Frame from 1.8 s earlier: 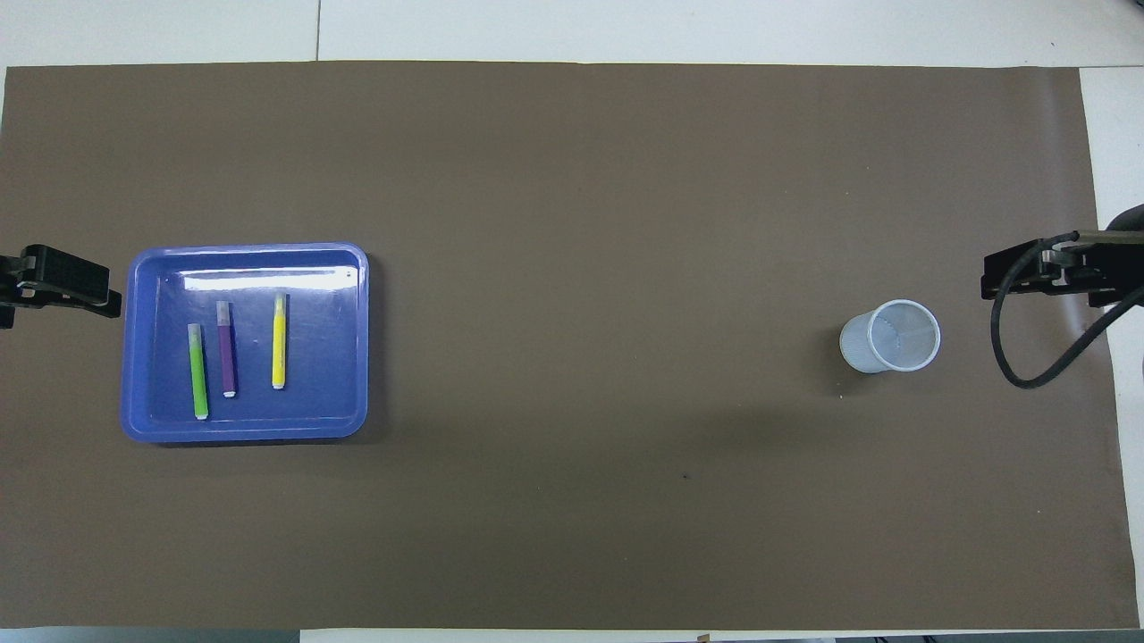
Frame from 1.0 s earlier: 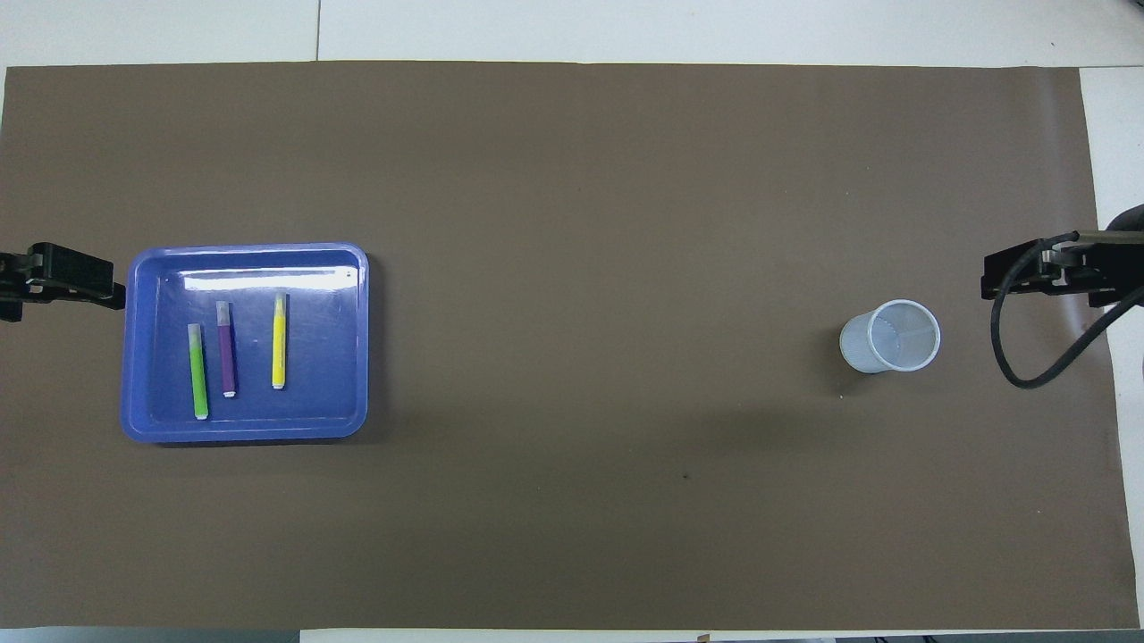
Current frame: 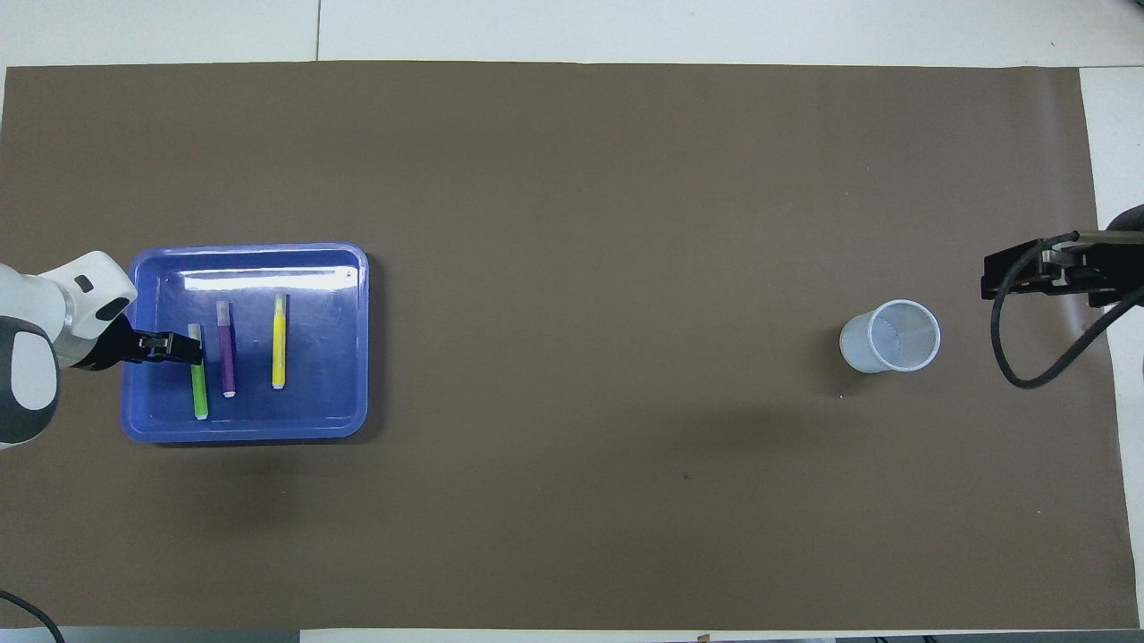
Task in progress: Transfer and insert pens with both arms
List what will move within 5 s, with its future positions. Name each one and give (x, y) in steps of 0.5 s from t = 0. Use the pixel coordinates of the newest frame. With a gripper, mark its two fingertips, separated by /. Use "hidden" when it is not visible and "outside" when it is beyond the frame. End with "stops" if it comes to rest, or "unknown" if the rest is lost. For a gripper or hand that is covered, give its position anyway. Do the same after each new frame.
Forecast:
green pen: (198, 372) (198, 372) (198, 372) (192, 372) (186, 373) (180, 369) (157, 351) (179, 326) (301, 288) (363, 268) (414, 276)
robot's left gripper: (194, 355)/(138, 354) (204, 358)/(157, 357) (203, 358)/(165, 358) (195, 358)/(175, 358) (191, 358)/(180, 358) (188, 355)/(177, 354) (163, 336)/(151, 336) (205, 292)/(193, 298) (295, 270)/(289, 284) (352, 258)/(352, 275) (403, 268)/(404, 285)
robot's right gripper: (1093, 296)/(991, 289) (1093, 296)/(991, 289) (1093, 296)/(991, 289) (1093, 296)/(991, 289) (1085, 295)/(984, 290) (1037, 300)/(942, 290) (952, 307)/(871, 293) (873, 277)/(799, 250) (762, 278)/(686, 245) (646, 316)/(566, 277) (546, 331)/(460, 302)

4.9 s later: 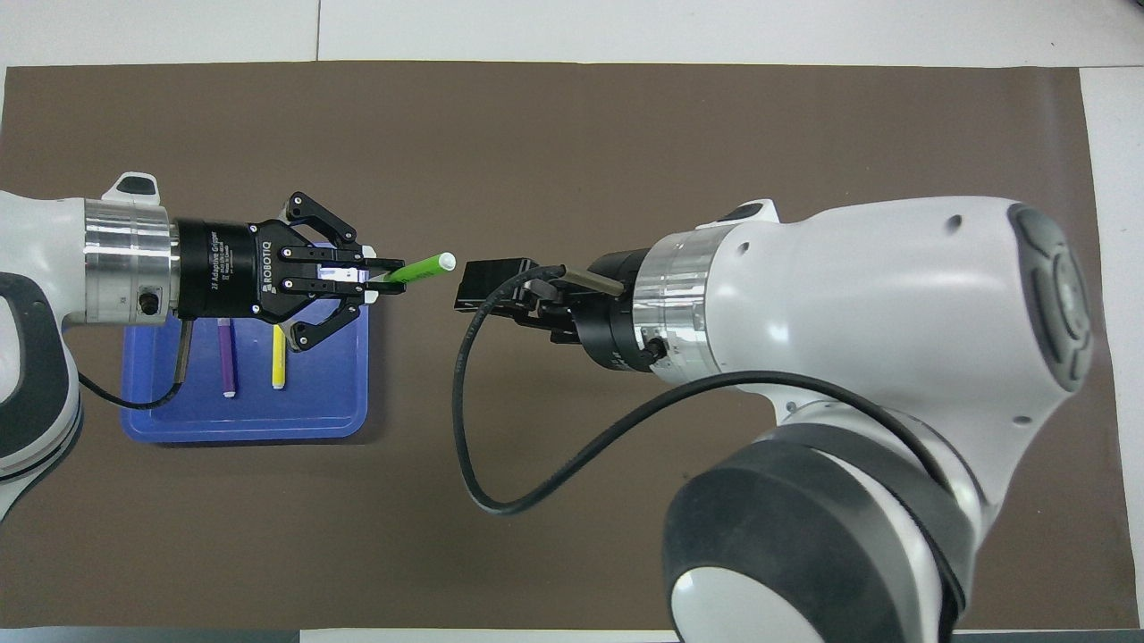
green pen: (409, 273) (437, 291) (435, 302) hidden hidden (430, 317) (454, 301) (571, 277) (729, 286) hidden hidden
robot's left gripper: (397, 265)/(398, 282) (425, 286)/(426, 303) (420, 296)/(421, 313) (418, 304)/(419, 321) (417, 308)/(418, 325) (413, 307)/(414, 324) (408, 287)/(410, 346) (378, 267)/(381, 364) (346, 271)/(342, 363) (320, 309)/(299, 384) (261, 346)/(213, 387)
robot's right gripper: (558, 331)/(472, 300) (494, 349)/(405, 328) (490, 350)/(396, 337) (493, 320)/(400, 303) (478, 312)/(411, 300) (453, 302)/(436, 299) (462, 288)/(444, 284) (609, 242)/(594, 239) (765, 272)/(750, 272) (887, 290)/(871, 291) (966, 304)/(950, 306)

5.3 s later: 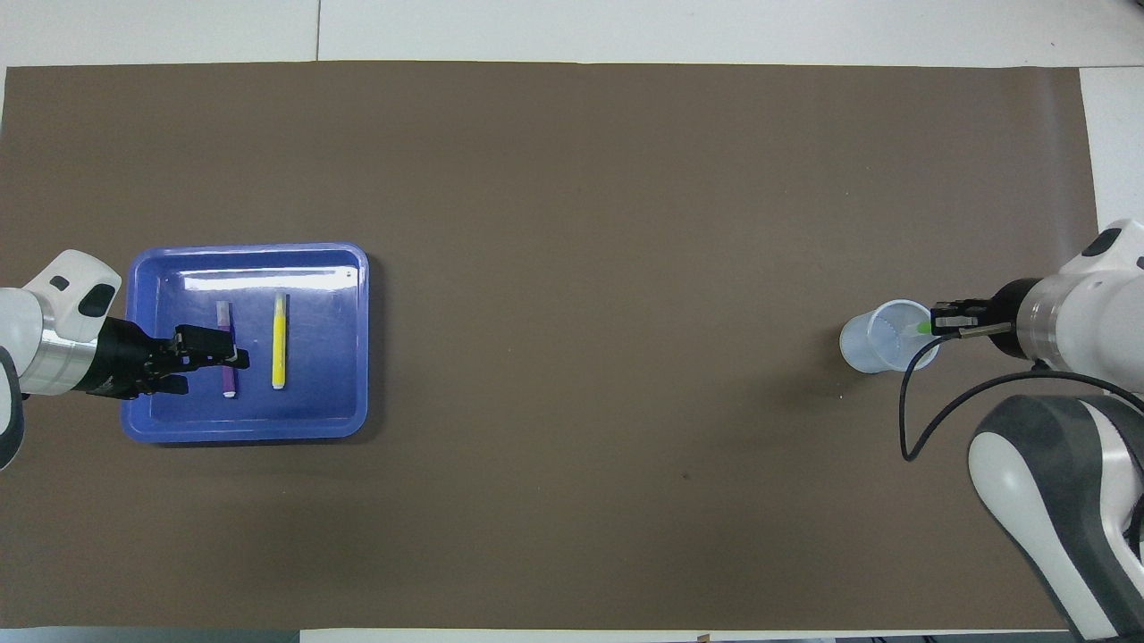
purple pen: (225, 348) (225, 348) (225, 348) (225, 348) (225, 349) (222, 348) (208, 339) (189, 330) (217, 326) (281, 328) (352, 331)
robot's left gripper: (237, 358)/(178, 376) (244, 348)/(184, 350) (249, 348)/(195, 347) (253, 346)/(205, 344) (237, 345)/(217, 344) (232, 344)/(221, 344) (218, 336)/(207, 335) (195, 324)/(183, 324) (231, 316)/(221, 323) (295, 313)/(288, 328) (378, 307)/(375, 325)
robot's right gripper: (950, 313)/(935, 315) (941, 322)/(927, 323) (940, 324)/(916, 325) (1004, 300)/(925, 303) (1092, 271)/(996, 267) (1134, 227)/(1029, 221) (1134, 245)/(1028, 239) (1127, 256)/(1023, 250) (1139, 267)/(1032, 260) (1091, 274)/(991, 265) (917, 293)/(837, 274)

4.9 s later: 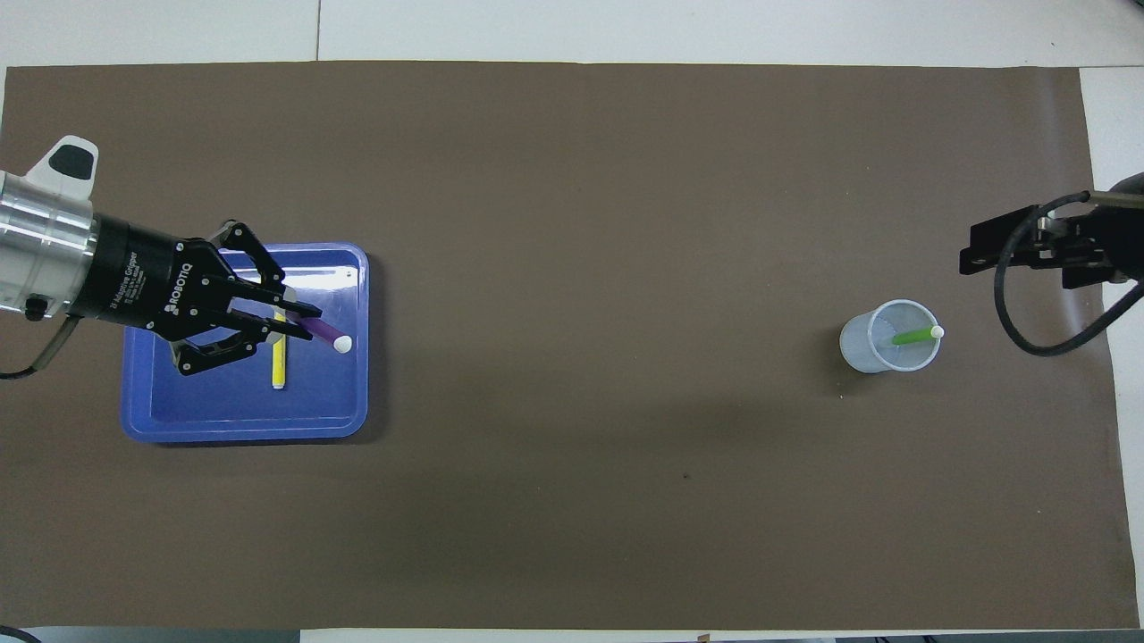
purple pen: (311, 325) (455, 345) (498, 353) (503, 355) (502, 354) (501, 354) (510, 345) (645, 285) (790, 278) (876, 301) (905, 323)
robot's left gripper: (356, 305)/(352, 322) (450, 334)/(449, 352) (497, 345)/(499, 362) (494, 346)/(497, 363) (494, 345)/(496, 362) (494, 342)/(496, 360) (493, 337)/(497, 364) (467, 300)/(482, 396) (400, 297)/(413, 388) (315, 299)/(326, 385) (254, 286)/(254, 372)
robot's right gripper: (964, 288)/(877, 271) (801, 282)/(720, 255) (642, 320)/(547, 302) (583, 345)/(486, 340) (578, 338)/(488, 337) (528, 346)/(506, 346) (531, 340)/(511, 340) (657, 271)/(639, 272) (812, 273)/(795, 277) (929, 296)/(912, 300) (933, 317)/(918, 321)

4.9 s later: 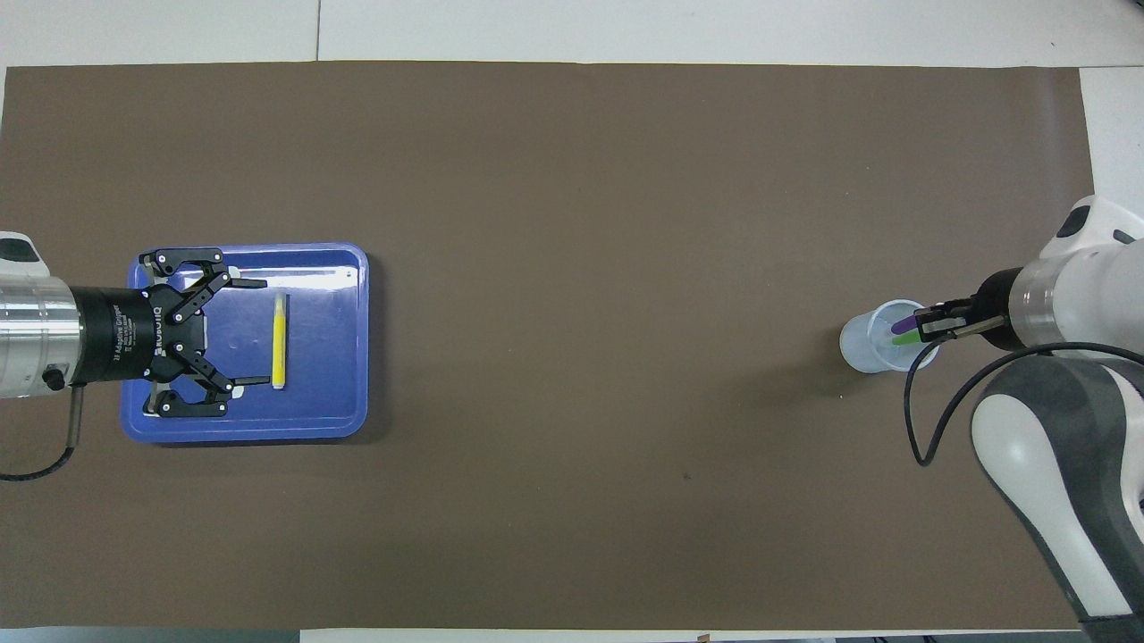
robot's left gripper: (260, 285)/(264, 372) (226, 305)/(199, 378) (255, 324)/(199, 364) (294, 333)/(233, 343) (296, 333)/(248, 337) (292, 334)/(258, 337) (278, 332)/(269, 333) (266, 328)/(266, 328) (262, 324)/(255, 324) (287, 329)/(246, 333) (273, 331)/(263, 332)
robot's right gripper: (937, 315)/(921, 319) (911, 318)/(897, 322) (901, 314)/(887, 318) (939, 291)/(878, 307) (1022, 273)/(937, 285) (1096, 274)/(996, 272) (1103, 281)/(1003, 275) (1096, 283)/(997, 278) stops

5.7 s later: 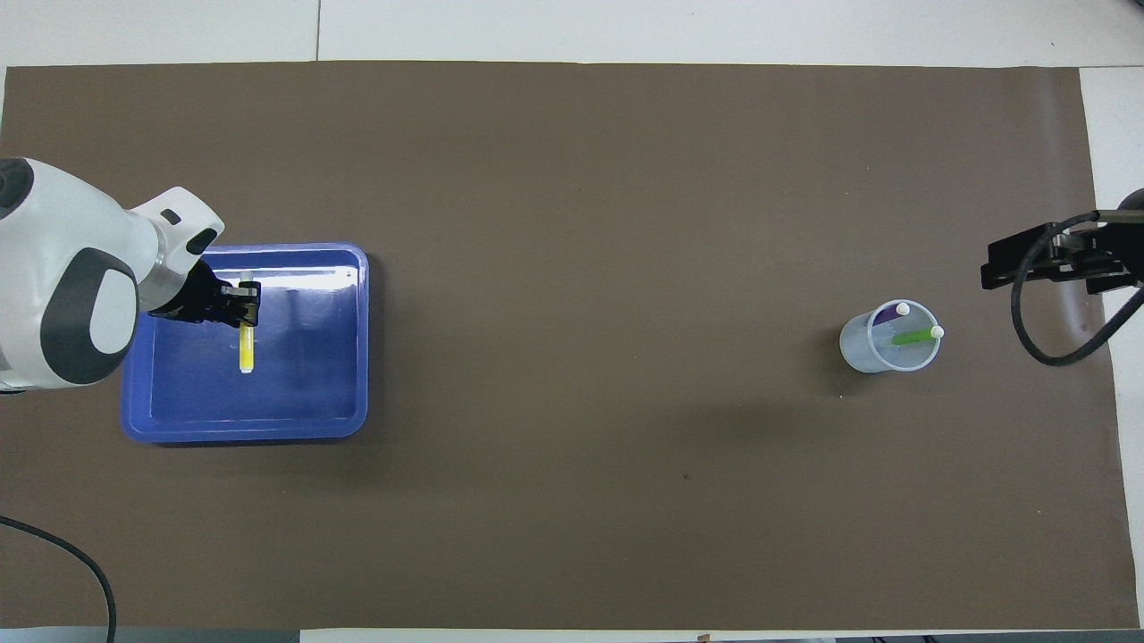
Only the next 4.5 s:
yellow pen: (247, 321) (273, 301) (352, 293) (472, 297) (583, 310) (598, 331) (600, 348) stops
robot's left gripper: (251, 316)/(240, 317) (270, 284)/(261, 293) (347, 282)/(344, 298) (494, 289)/(496, 305) (570, 309)/(574, 324) (588, 327)/(591, 343) (585, 342)/(588, 358) (584, 340)/(587, 356) stops
robot's right gripper: (1091, 283)/(991, 279) (1090, 283)/(991, 279) (999, 280)/(911, 272) (824, 274)/(744, 249) (707, 305)/(623, 283) (667, 317)/(584, 299) (661, 320)/(578, 303) (659, 341)/(576, 329) (619, 340)/(600, 337) (636, 331)/(619, 329)

